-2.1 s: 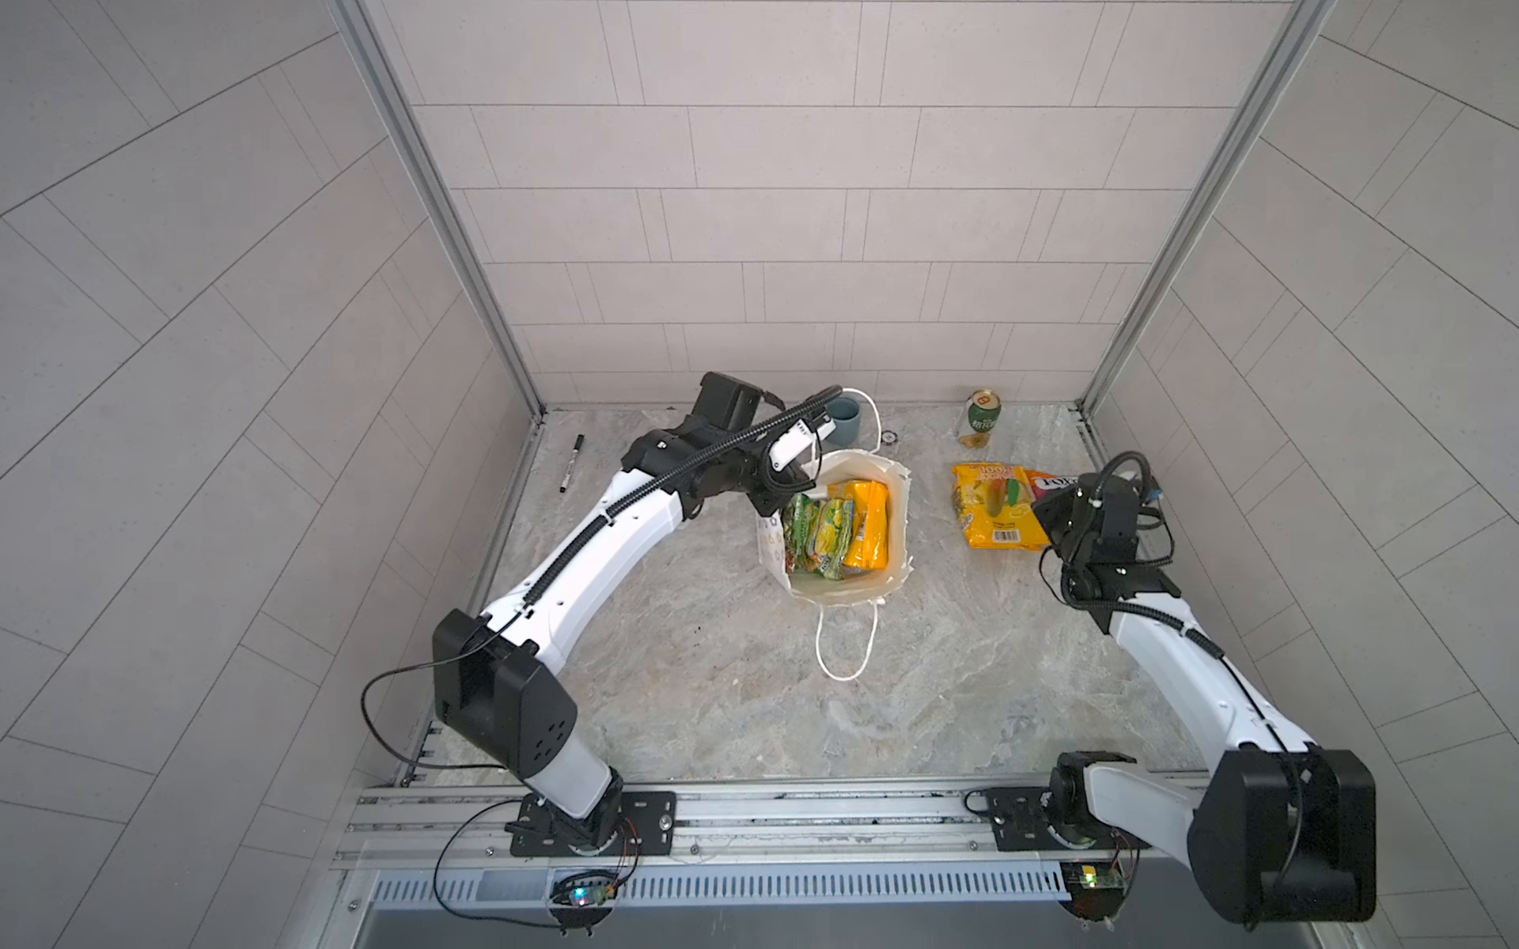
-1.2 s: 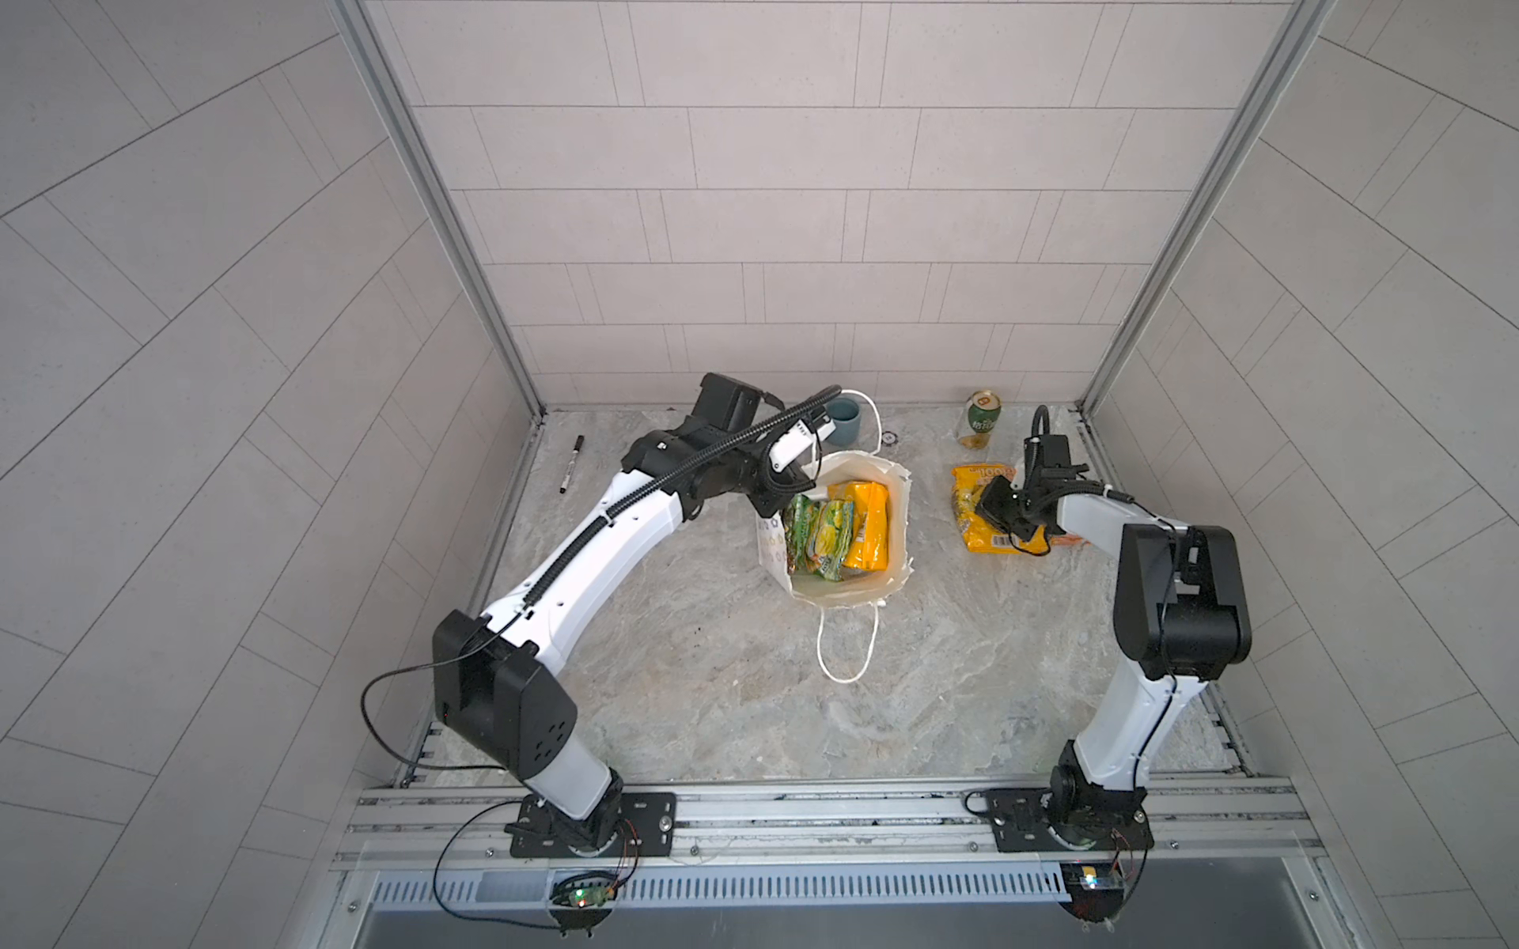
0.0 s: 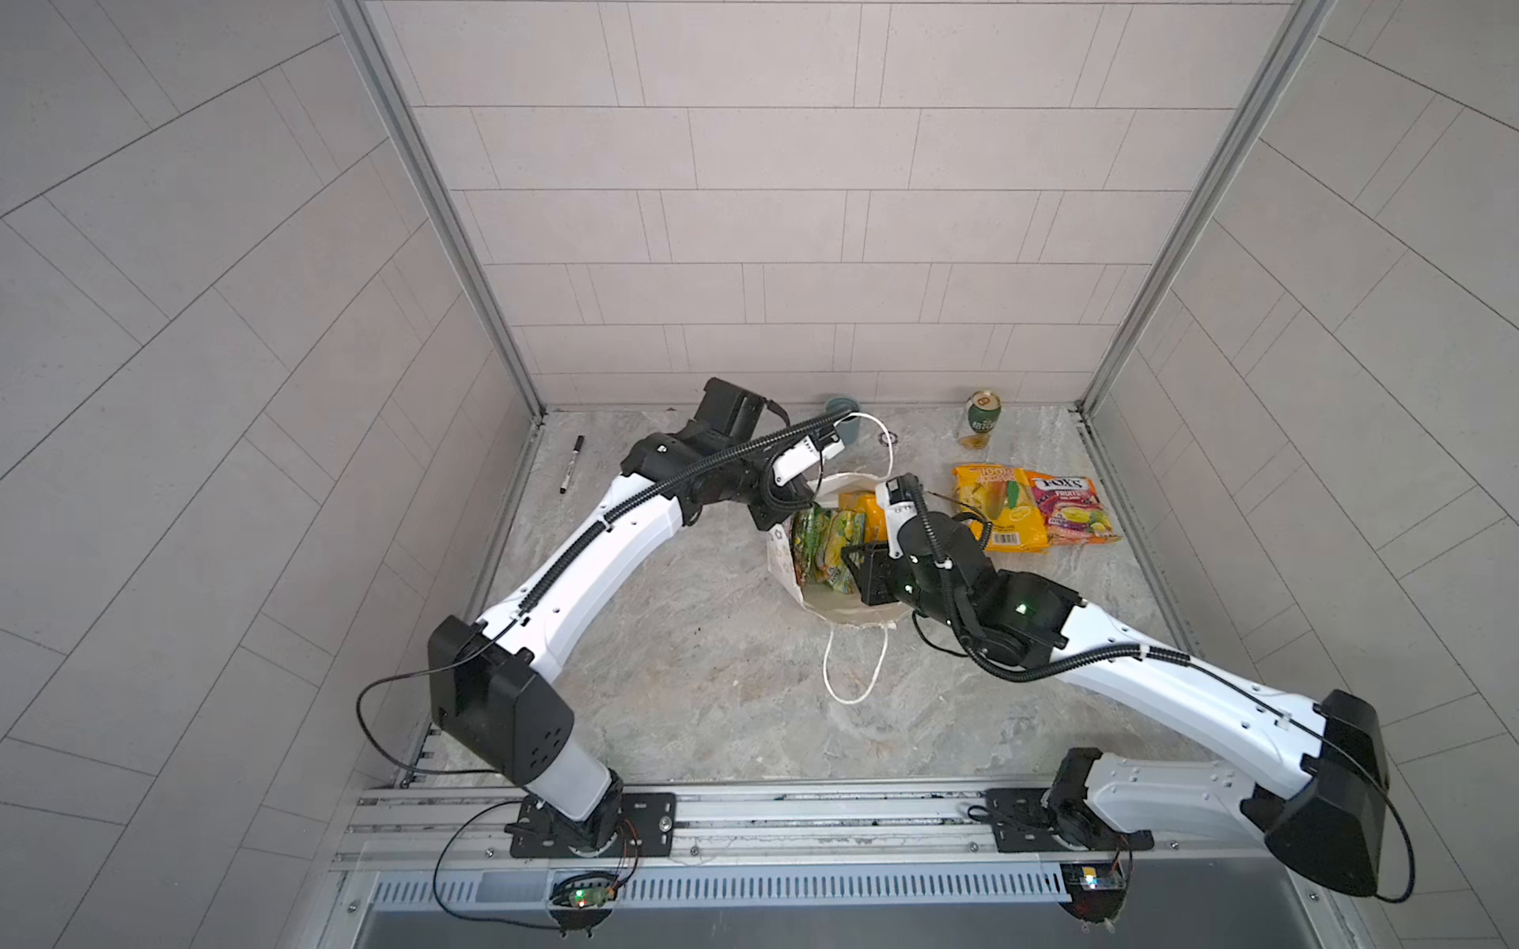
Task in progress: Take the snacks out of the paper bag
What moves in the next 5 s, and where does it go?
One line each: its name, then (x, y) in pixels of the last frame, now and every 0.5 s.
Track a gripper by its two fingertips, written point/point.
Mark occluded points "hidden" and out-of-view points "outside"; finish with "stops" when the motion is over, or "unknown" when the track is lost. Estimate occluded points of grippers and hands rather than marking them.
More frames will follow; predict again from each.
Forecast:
green and orange snack packet: (816, 543) (819, 543) (818, 543) (817, 543) (821, 539) (826, 534) (833, 525) (841, 499) (872, 480) (929, 483) (985, 486)
right gripper: (840, 558)/(852, 546) (823, 562)/(840, 548) (815, 555)/(831, 541) (810, 547)/(824, 535) (815, 543)/(827, 533) (822, 540)/(831, 532) (838, 529)/(844, 521) (856, 502)/(861, 495) (886, 486)/(891, 479) (939, 491)/(945, 483) (991, 495)/(998, 488)

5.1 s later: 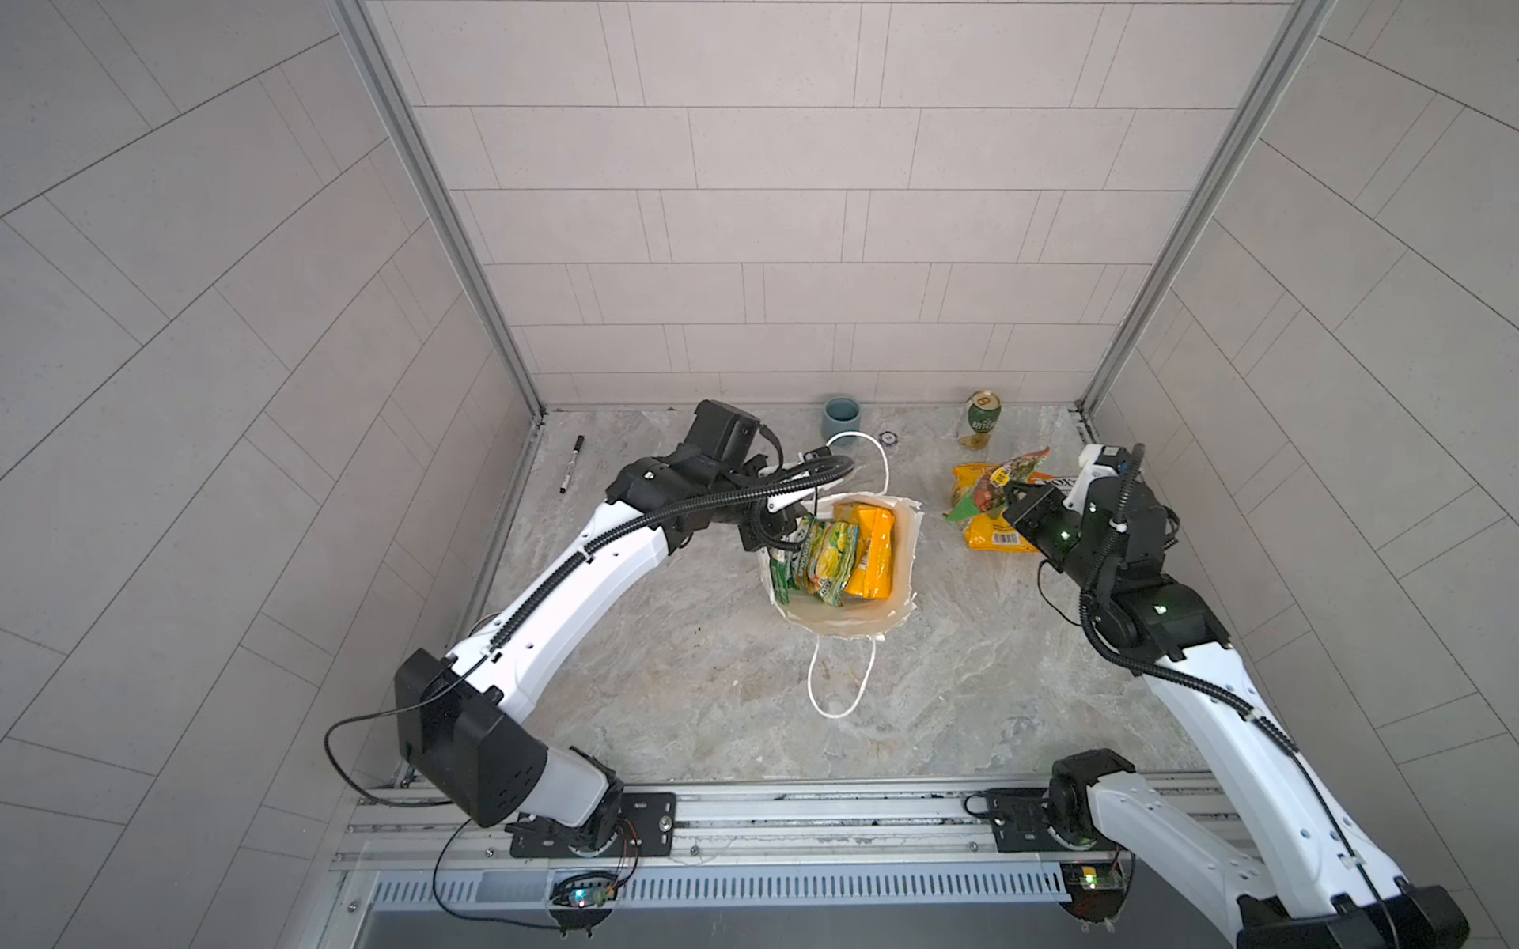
green and orange snack packet: (997, 486) (975, 501) (1067, 516) (1102, 547) (1090, 575) (1097, 573) (1093, 557) (1092, 567) (1092, 581) stops
right gripper: (1002, 496)/(1009, 489) (968, 509)/(975, 502) (1048, 528)/(1055, 520) (1091, 553)/(1098, 546) (1092, 573)/(1099, 566) (1097, 572)/(1104, 565) (1097, 563)/(1104, 556) (1095, 574)/(1103, 567) (1093, 588)/(1102, 581) (1088, 594)/(1098, 586) (1081, 595)/(1092, 586)

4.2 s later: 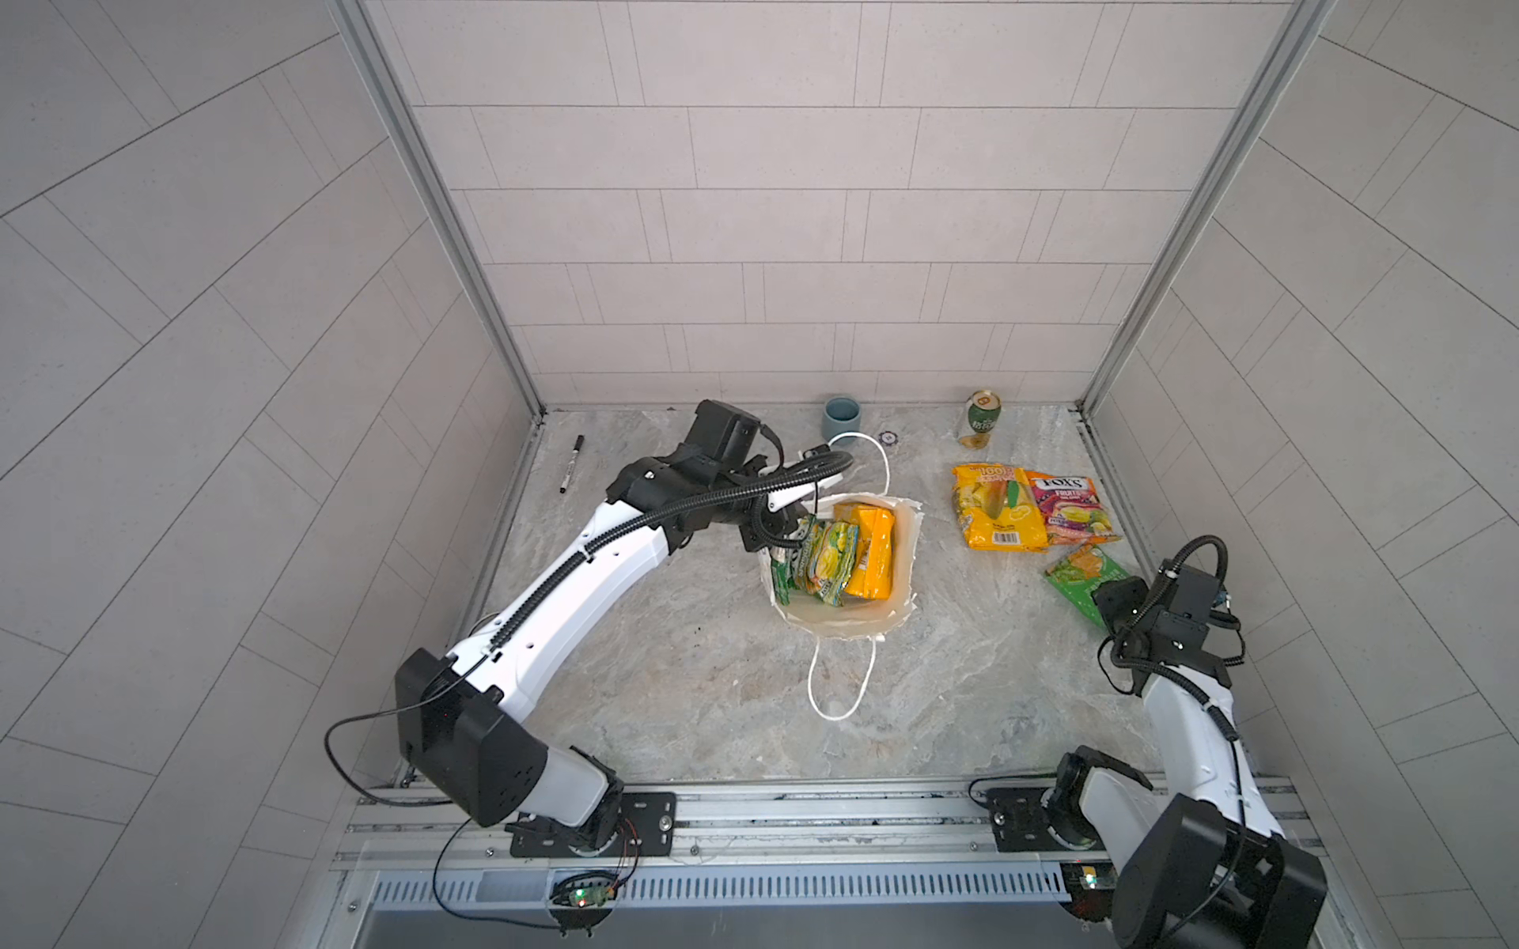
right gripper: (1092, 593)/(1101, 586) (1085, 594)/(1096, 586) (1079, 595)/(1090, 586) (1072, 593)/(1084, 583) (1084, 588)/(1096, 578) (1096, 583)/(1108, 574) (1084, 581)/(1097, 572) (1083, 568)/(1097, 559) (1003, 533)/(1014, 522) (886, 549)/(898, 536) (819, 573)/(834, 560)

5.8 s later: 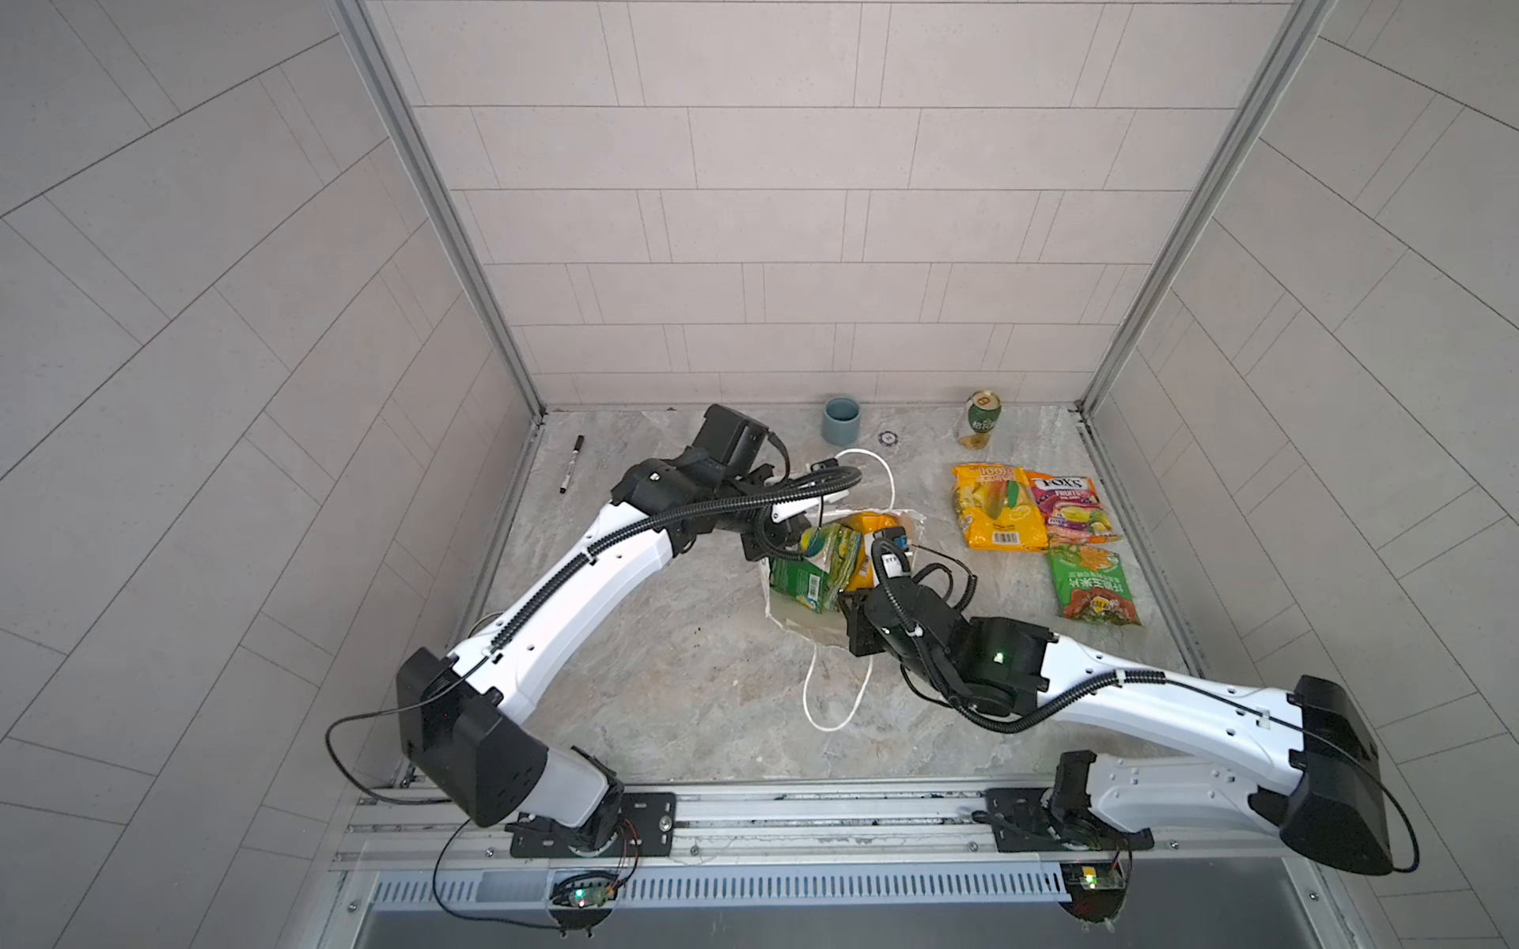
green and yellow candy packet: (807, 572) (807, 571) (807, 570) (806, 569) (806, 569) (809, 568) (818, 565) (832, 567) (847, 569) (881, 568) (935, 562)
right gripper: (840, 607)/(857, 595) (831, 596)/(848, 584) (821, 585)/(840, 573) (811, 574)/(830, 562) (801, 566)/(819, 555) (808, 565)/(820, 556) (827, 565)/(834, 558) (848, 567)/(854, 560) (869, 569)/(873, 562) (908, 569)/(912, 562) (965, 568)/(970, 560)

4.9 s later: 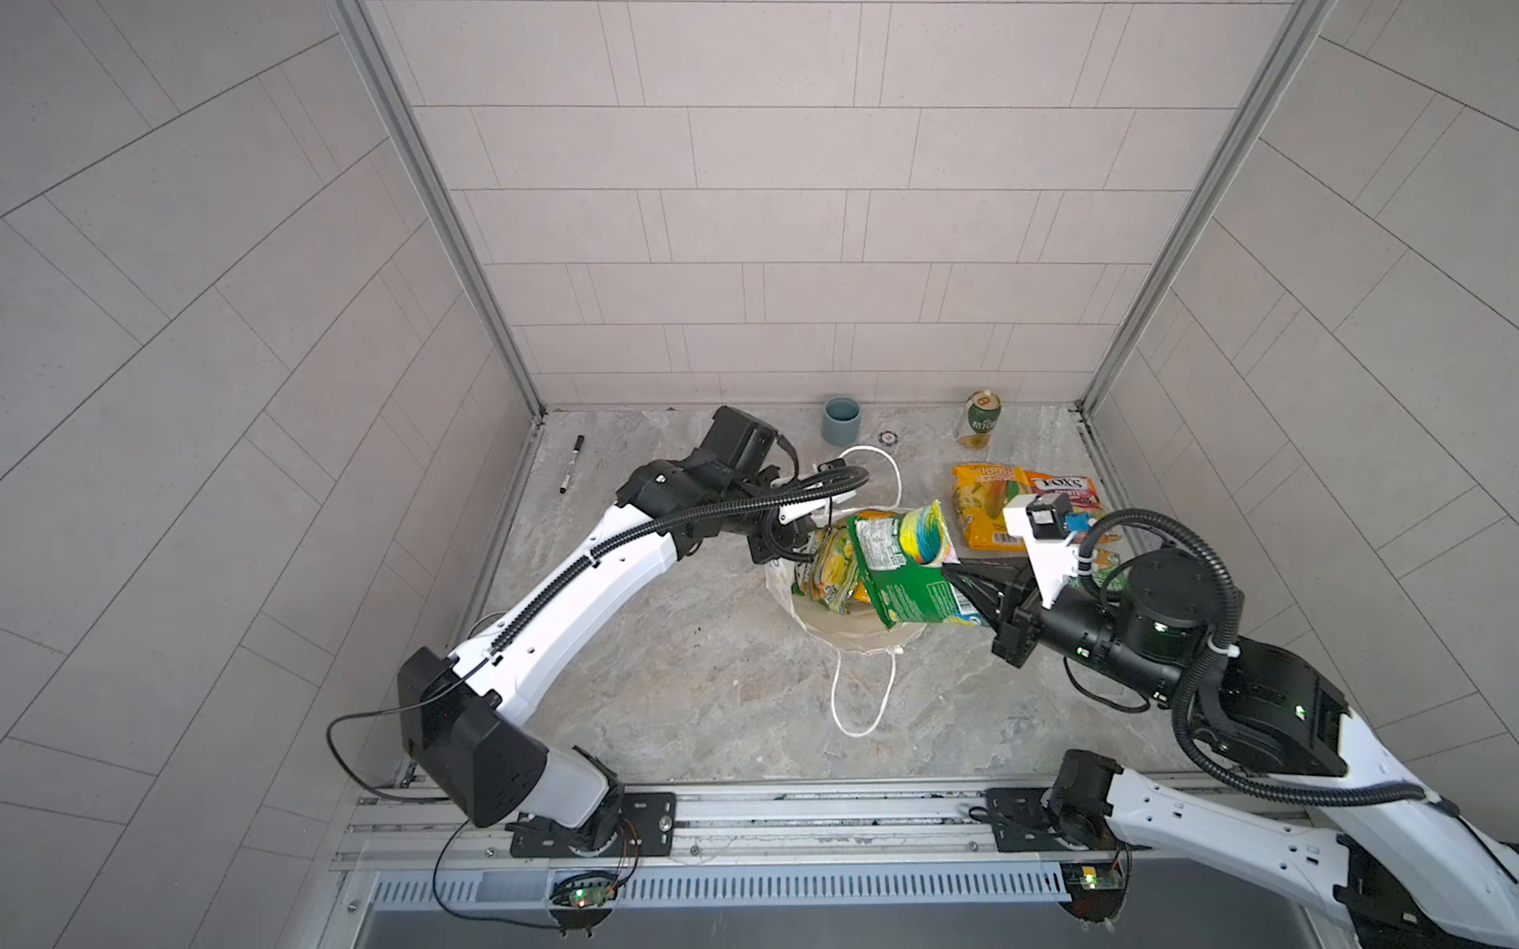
green and yellow candy packet: (909, 565) (1037, 550) (1016, 558) (997, 571) (1003, 577) (1012, 582) (1015, 596) stops
right gripper: (940, 569)/(945, 562) (1063, 560)/(1070, 553) (1029, 556)/(1036, 550) (992, 562)/(999, 555) (980, 566)/(987, 559) (971, 576)/(979, 569) (958, 595)/(966, 587) (948, 611)/(956, 601) (945, 601)/(953, 588) (948, 595)/(957, 581) (952, 591)/(966, 577)

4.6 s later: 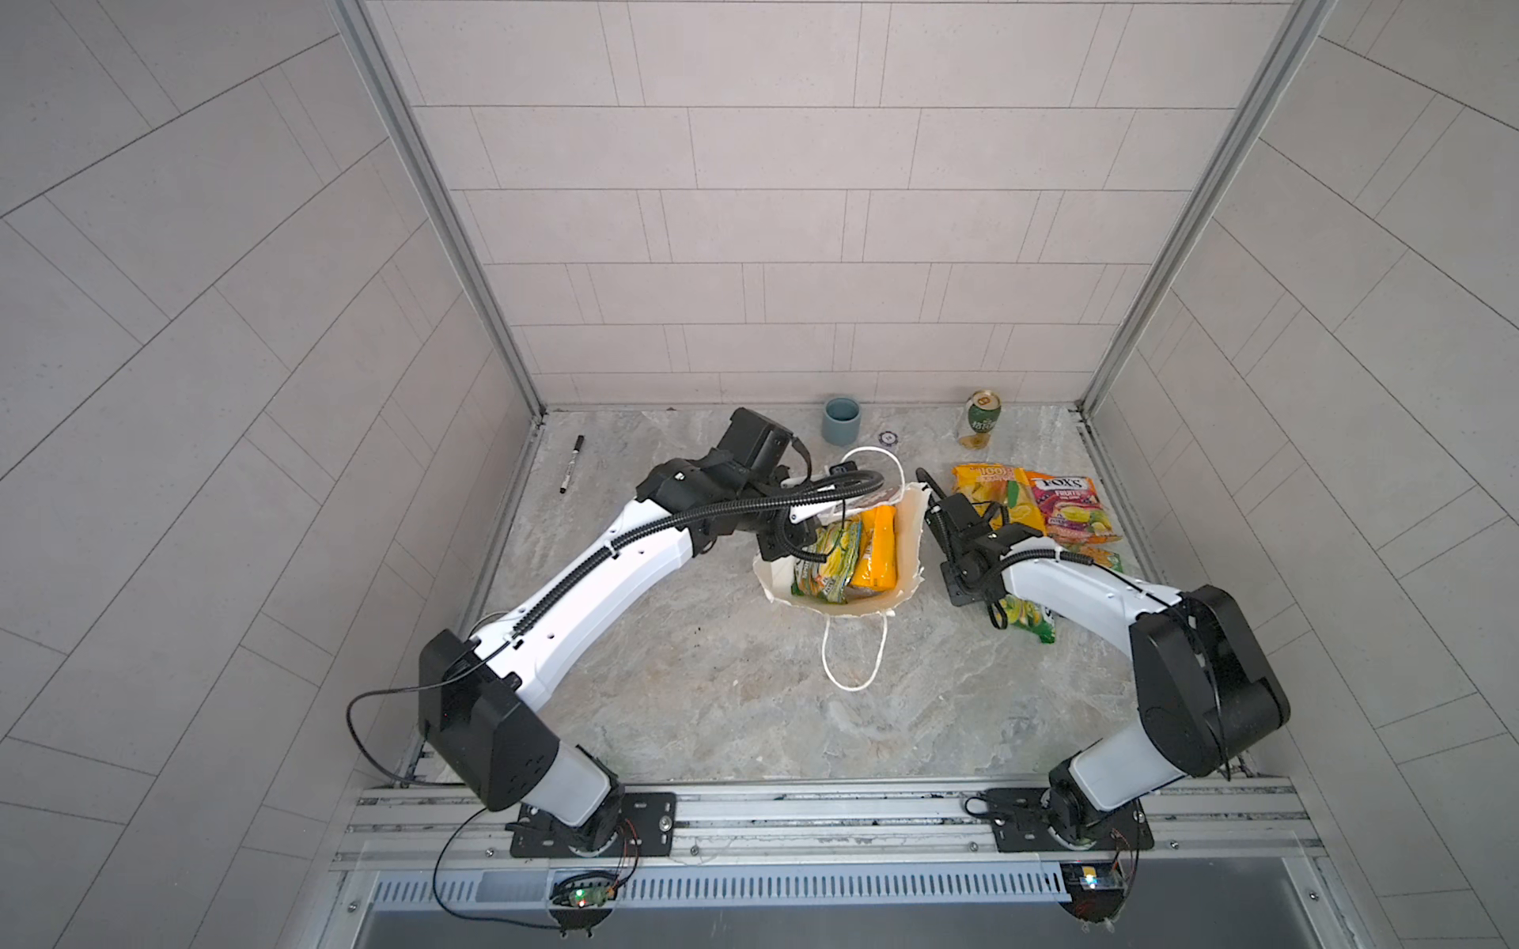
white paper bag: (840, 550) (840, 550) (843, 557) (851, 574) (859, 591) (859, 605) (864, 600) (864, 599) stops
left gripper: (783, 558)/(793, 553) (783, 558)/(793, 553) (784, 563)/(794, 558) (786, 577)/(796, 572) (788, 591)/(797, 586) (791, 620)/(801, 616) (793, 617)/(802, 612) stops
right gripper: (949, 595)/(959, 581) (952, 590)/(968, 575) (946, 587)/(965, 573) (926, 590)/(945, 576) (907, 593)/(926, 579) (865, 610)/(884, 598) (843, 623)/(862, 611) (831, 619)/(850, 607) (829, 609)/(849, 597) (824, 602)/(843, 590) (820, 597)/(839, 586)

